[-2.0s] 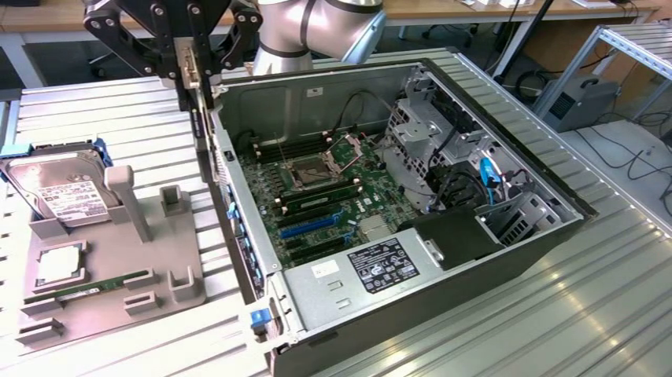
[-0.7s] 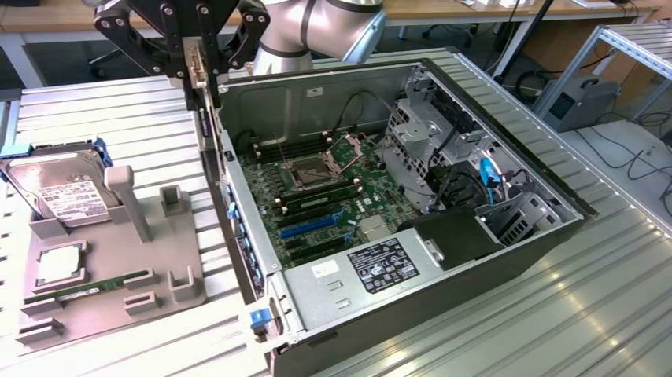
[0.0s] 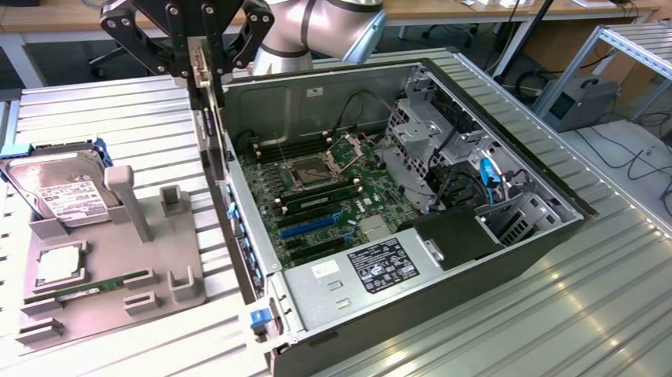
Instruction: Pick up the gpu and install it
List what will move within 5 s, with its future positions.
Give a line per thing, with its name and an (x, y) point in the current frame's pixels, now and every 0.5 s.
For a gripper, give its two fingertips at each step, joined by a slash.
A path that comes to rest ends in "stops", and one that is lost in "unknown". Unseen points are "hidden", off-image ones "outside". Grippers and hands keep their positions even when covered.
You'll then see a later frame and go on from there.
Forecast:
graphics card: (210, 115) (213, 115) (215, 115) (218, 115) (220, 114) (223, 114) (225, 114) (228, 114) (230, 114) stops
gripper: (217, 102)/(199, 104) (220, 102)/(202, 104) (222, 102)/(204, 104) (224, 102)/(207, 104) (226, 102)/(209, 104) (228, 102)/(211, 104) (230, 102)/(214, 104) (233, 103)/(216, 104) (236, 103)/(219, 105) stops

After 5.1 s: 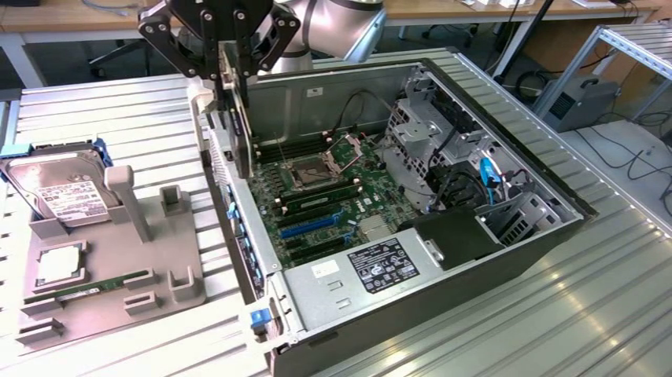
graphics card: (235, 114) (237, 115) (239, 115) (241, 116) (242, 117) (243, 117) (244, 118) (245, 119) stops
gripper: (240, 103)/(224, 105) (242, 104)/(226, 106) (243, 104)/(227, 106) (245, 104)/(229, 106) (246, 105)/(230, 107) (247, 105)/(231, 107) (248, 106)/(232, 108) (249, 107)/(233, 108) stops

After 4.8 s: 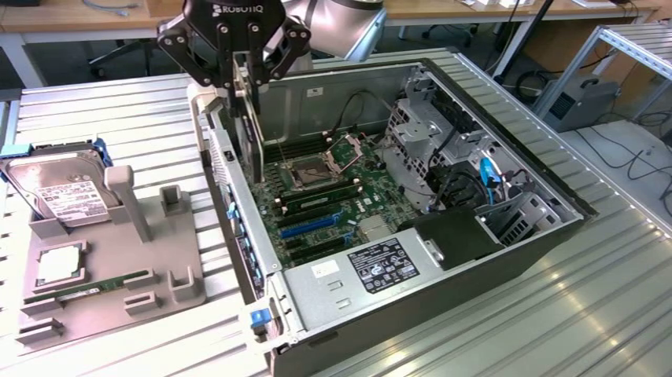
graphics card: (248, 123) (249, 124) (250, 125) (251, 127) (251, 128) (252, 130) (252, 131) (253, 133) (254, 135) (255, 138) (256, 140)
gripper: (252, 110)/(236, 112) (253, 111)/(237, 113) (254, 112)/(238, 114) (255, 113)/(239, 115) (255, 115)/(240, 117) (256, 116)/(241, 118) (256, 117)/(241, 119) (257, 118)/(241, 120) (257, 119)/(242, 121) (258, 123)/(243, 125) (259, 126)/(244, 128)

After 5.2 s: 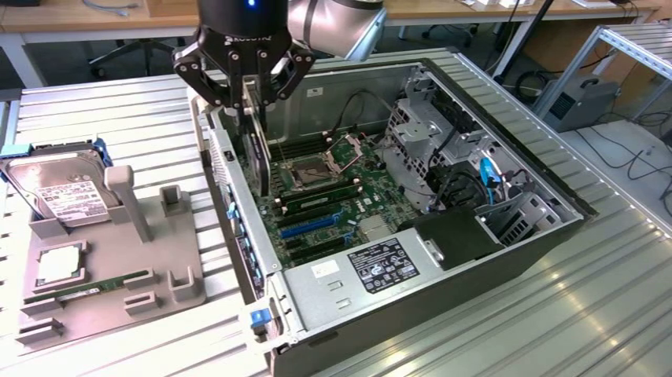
graphics card: (256, 141) (258, 144) (260, 145) (263, 145) (267, 145) (271, 146) (275, 147) (278, 147) (281, 147) stops
gripper: (259, 126)/(244, 129) (260, 128)/(245, 130) (262, 129)/(248, 131) (266, 130)/(252, 132) (269, 130)/(255, 132) (274, 129)/(260, 131) (277, 129)/(263, 131) (280, 129)/(266, 131) (282, 129)/(269, 131) stops

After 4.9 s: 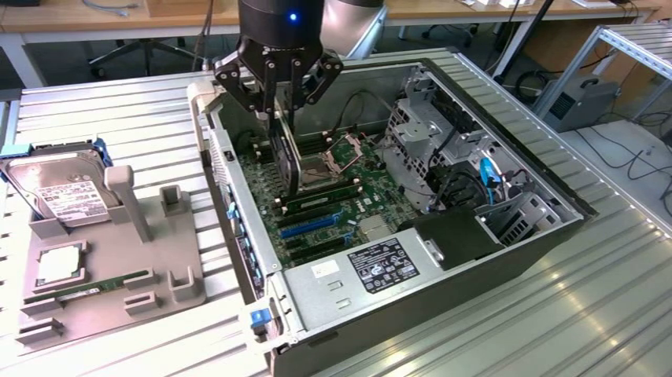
graphics card: (284, 147) (285, 146) (287, 146) (289, 146) (292, 145) (294, 145) (297, 144) (299, 144) (301, 143) stops
gripper: (286, 130)/(272, 132) (288, 130)/(275, 132) (290, 130)/(276, 132) (292, 130)/(278, 132) (294, 131)/(280, 133) (296, 131)/(282, 133) (298, 131)/(285, 133) (299, 131)/(286, 133) (301, 131)/(288, 133) stops

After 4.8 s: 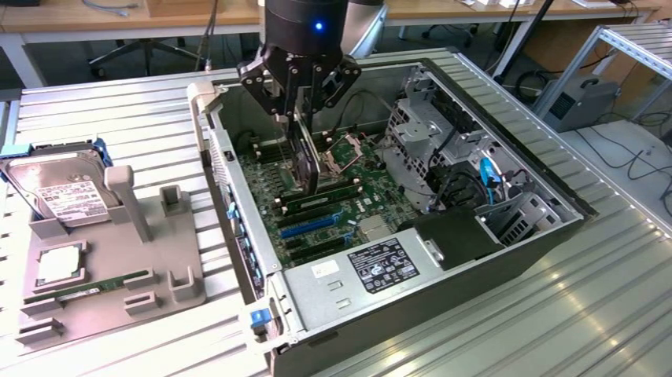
graphics card: (303, 142) (306, 142) (308, 143) (311, 144) (312, 144) (314, 145) (315, 145) (317, 146) (319, 147) stops
gripper: (304, 132)/(291, 134) (306, 132)/(293, 134) (308, 132)/(296, 134) (310, 132)/(297, 134) (312, 132)/(299, 134) (314, 133)/(301, 134) (315, 133)/(302, 135) (317, 133)/(304, 135) stops

